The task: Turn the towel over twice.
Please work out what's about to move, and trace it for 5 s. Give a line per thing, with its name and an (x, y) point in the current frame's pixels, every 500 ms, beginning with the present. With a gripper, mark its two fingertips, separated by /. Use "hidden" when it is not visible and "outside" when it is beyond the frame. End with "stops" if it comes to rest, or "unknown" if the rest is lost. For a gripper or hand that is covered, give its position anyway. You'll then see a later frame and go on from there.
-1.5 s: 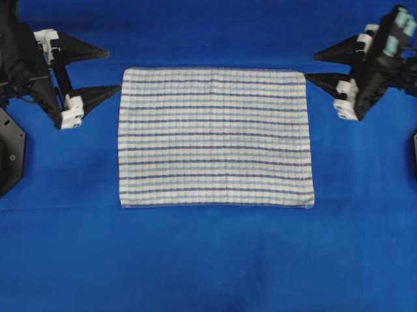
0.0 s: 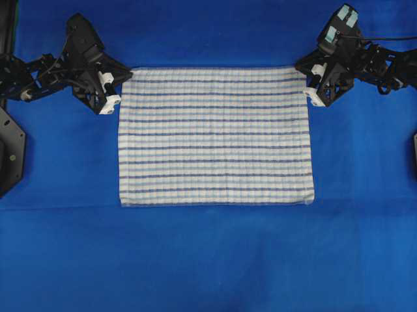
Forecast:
blue-striped white towel: (214, 136) (214, 108) (211, 54) (208, 23) (207, 74) (208, 121) (209, 143) (209, 148) (209, 155) stops
robot's left gripper: (127, 66)/(129, 69) (127, 27)/(130, 30) outside outside (95, 54)/(96, 59) (109, 155)/(108, 160) (111, 184)/(110, 189) (113, 184)/(111, 190) (114, 162)/(103, 204) (101, 125)/(93, 171) (100, 120)/(94, 165)
robot's right gripper: (298, 72)/(305, 63) (300, 42)/(307, 32) outside outside (313, 75)/(316, 58) (312, 167)/(310, 150) (305, 199)/(303, 184) (304, 200)/(302, 185) (301, 209)/(296, 168) (306, 161)/(305, 116) (308, 150)/(309, 105)

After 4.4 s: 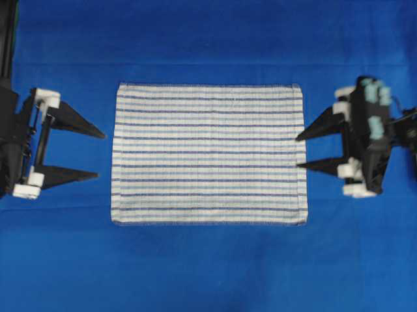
blue-striped white towel: (209, 155) (209, 155) (209, 155) (209, 155) (209, 155) (210, 151) (212, 130) (212, 80) (209, 32) (208, 37) (206, 59)
robot's left gripper: (106, 132)/(97, 177) (100, 122)/(93, 168) (104, 77)/(110, 119) (116, 66)/(127, 101) (123, 69)/(135, 98) (126, 86)/(128, 90) (140, 60)/(141, 64) outside outside outside (113, 36)/(115, 41)
robot's right gripper: (301, 172)/(299, 128) (311, 153)/(310, 108) (295, 117)/(304, 79) (289, 99)/(303, 68) (289, 100)/(303, 72) (293, 92)/(298, 81) (297, 70)/(303, 60) (296, 16)/(304, 5) outside outside (306, 32)/(312, 16)

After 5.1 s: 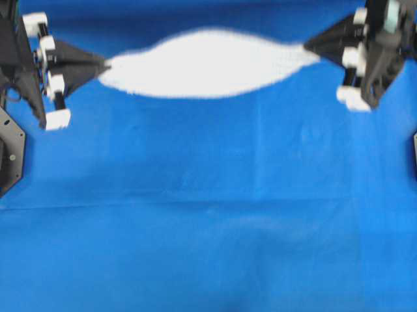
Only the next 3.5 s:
blue-striped white towel: (206, 64) (208, 109) (207, 127) (207, 132) (207, 137) (207, 141) stops
robot's left gripper: (111, 64)/(112, 69) (114, 140)/(114, 145) (119, 179)/(119, 184) (125, 181)/(124, 186) (130, 161)/(122, 205) (124, 131)/(118, 178) (80, 98)/(76, 149) (67, 106)/(64, 153)
robot's right gripper: (306, 60)/(312, 43) (309, 151)/(311, 137) (307, 182)/(308, 168) (305, 185)/(305, 170) (300, 197)/(300, 158) (308, 165)/(309, 121) (358, 126)/(364, 80) (372, 131)/(377, 91)

